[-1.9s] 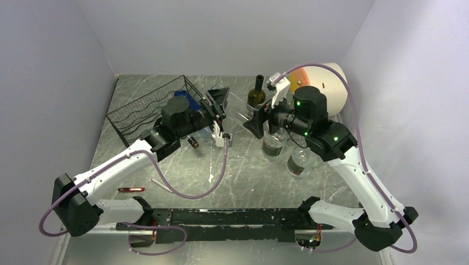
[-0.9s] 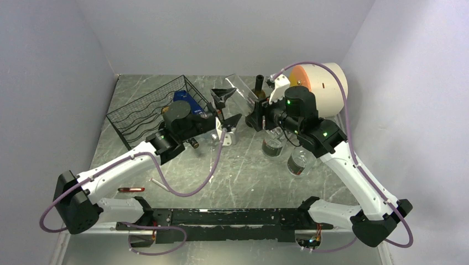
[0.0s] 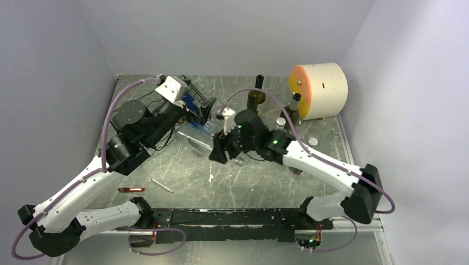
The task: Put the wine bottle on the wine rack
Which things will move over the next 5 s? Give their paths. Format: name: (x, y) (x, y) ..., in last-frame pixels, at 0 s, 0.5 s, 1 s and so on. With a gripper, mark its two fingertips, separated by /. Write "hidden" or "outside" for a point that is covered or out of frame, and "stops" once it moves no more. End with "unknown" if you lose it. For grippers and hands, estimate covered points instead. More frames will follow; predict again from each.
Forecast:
clear glass bottle: (201, 142) (183, 164) (174, 154) (165, 146) (159, 137) (158, 135) stops
robot's left gripper: (192, 81)/(215, 97) (181, 86)/(205, 102) (177, 90)/(202, 106) (178, 90)/(203, 106) (172, 88)/(198, 103) (171, 88)/(197, 103) (174, 88)/(199, 103) (171, 88)/(197, 103) (174, 90)/(199, 105) stops
robot's right gripper: (211, 156)/(219, 148) (190, 173)/(199, 165) (175, 162)/(185, 155) (164, 154)/(175, 148) (155, 144)/(167, 140) (155, 142)/(166, 138) (152, 142)/(169, 136) (152, 136)/(169, 130) (167, 152)/(179, 147) (169, 155)/(177, 152) (169, 153)/(175, 151)

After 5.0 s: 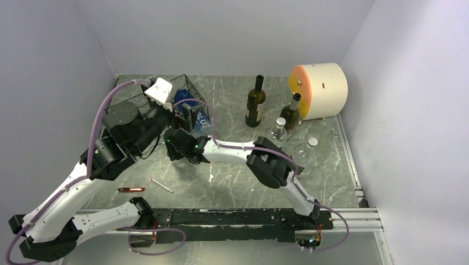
clear glass bottle: (160, 134) (160, 133) (159, 133) (157, 132) (157, 132) (158, 132) (163, 131) (170, 129) stops
black wire wine rack: (159, 116) (159, 116) (159, 116) (158, 115) (159, 115) (160, 115) (163, 114) (168, 112) stops
blue square bottle: (196, 115) (196, 114) (195, 114) (194, 113) (193, 113) (194, 113) (198, 112) (204, 110) stops
black-capped bottle with gold label: (179, 124) (179, 124) hidden hidden hidden (176, 122) (181, 121) (188, 118) stops
robot's left gripper: (176, 91)/(201, 105) (177, 91)/(202, 105) (178, 91)/(202, 105) (174, 85)/(200, 94) (126, 98)/(148, 91) (110, 131)/(126, 117) (120, 131)/(130, 123) (133, 129)/(143, 121) (125, 122)/(139, 115) (145, 110)/(160, 110) (155, 108)/(169, 111)
robot's right gripper: (170, 153)/(175, 151) (168, 153)/(174, 151) (164, 149)/(172, 147) (167, 142)/(184, 138) (184, 138)/(200, 134) (199, 134)/(216, 130) (209, 123)/(225, 119) (236, 100)/(254, 99) (251, 93)/(270, 94) (252, 84)/(266, 84) (254, 83)/(261, 82)

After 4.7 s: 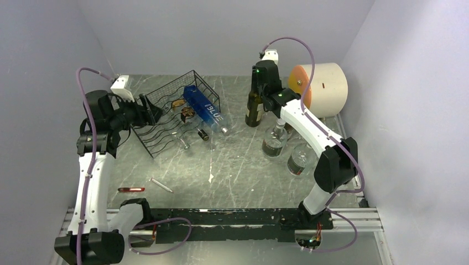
dark green wine bottle with black neck: (255, 103) (252, 113) (250, 123) (247, 133) (243, 137) (239, 141) (235, 145) (236, 137) (238, 122) (239, 107) (236, 103)
robot's left gripper: (150, 110)/(165, 111) (163, 107)/(175, 111) (208, 121)/(216, 130) (232, 131)/(239, 144) (239, 140)/(241, 154) (243, 145)/(240, 160) (247, 143)/(246, 161) (244, 140)/(246, 156) (236, 114)/(240, 134) (238, 82)/(238, 100) (244, 88)/(238, 101)
robot's right gripper: (256, 82)/(264, 82) (254, 89)/(260, 88) (257, 101)/(263, 99) (251, 110)/(257, 108) (243, 117)/(247, 113) (237, 121)/(239, 116) (235, 119)/(238, 114) (238, 121)/(243, 111) (256, 110)/(268, 98) (262, 115)/(277, 107) (253, 130)/(266, 122)

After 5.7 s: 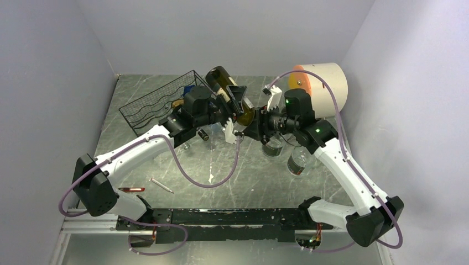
dark green wine bottle with black neck: (232, 97) (235, 96) (244, 94) (245, 103) (211, 137) (195, 148) (179, 157) (168, 152) (159, 146) (152, 140) (150, 137)
robot's left gripper: (247, 90)/(239, 102) (245, 90)/(237, 103) (247, 84)/(239, 100) (209, 46)/(229, 68) (193, 65)/(219, 79) (183, 75)/(209, 86) (177, 79)/(204, 90) (172, 83)/(199, 94) (168, 85)/(196, 95) stops
robot's right gripper: (243, 132)/(252, 127) (243, 132)/(248, 130) (253, 125)/(258, 124) (250, 135)/(255, 134) (227, 170)/(231, 166) (210, 188)/(214, 184) (193, 178)/(197, 175) (178, 172)/(183, 170) (163, 163)/(168, 161) (158, 159)/(165, 156) (153, 156)/(165, 152)

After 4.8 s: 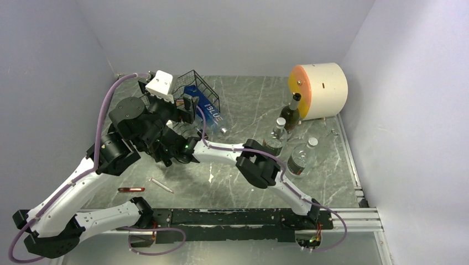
olive wine bottle with silver neck: (289, 116) (289, 116) (289, 116) (289, 116) (289, 116) (289, 116) (281, 117) (264, 118) (255, 122) (248, 133) (244, 139)
robot's left gripper: (171, 86)/(198, 97) (170, 87)/(197, 97) (156, 83)/(185, 93) (156, 87)/(184, 97) (175, 92)/(201, 102) (185, 93)/(209, 104) (188, 94)/(212, 105) (191, 95)/(214, 106) (218, 120)/(235, 133) (237, 131)/(249, 145) (240, 134)/(250, 150)
robot's right gripper: (154, 156)/(164, 152) (152, 152)/(166, 147) (169, 148)/(184, 141) (218, 116)/(235, 113) (267, 87)/(287, 90) (291, 88)/(308, 93) (290, 97)/(296, 98) (269, 95)/(276, 95) (263, 99)/(269, 98) (258, 107)/(263, 105) (252, 113)/(256, 110)

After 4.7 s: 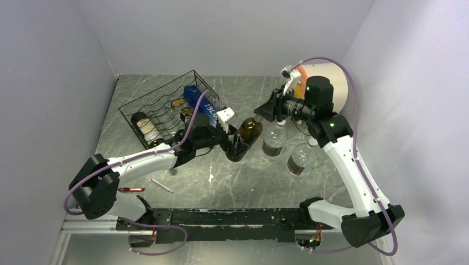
olive wine bottle with silver neck: (246, 136) (243, 141) (240, 146) (238, 142) (238, 125) (237, 108) (236, 102) (235, 102) (239, 98) (249, 92) (256, 87)
robot's left gripper: (239, 132)/(250, 147) (241, 136)/(248, 154) (246, 142)/(248, 160) (245, 138)/(246, 158) (247, 99)/(248, 120) (250, 95)/(244, 109) (252, 95)/(244, 107) (251, 98)/(243, 109) (252, 95)/(243, 109) (251, 89)/(251, 108) (203, 69)/(226, 84)
robot's right gripper: (255, 110)/(260, 107) (250, 117)/(253, 113) (250, 124)/(252, 118) (254, 125)/(261, 111) (266, 113)/(278, 102) (265, 120)/(277, 111) (256, 132)/(266, 126) (245, 136)/(252, 132) (247, 135)/(253, 132) (259, 124)/(266, 123) (254, 122)/(260, 120)

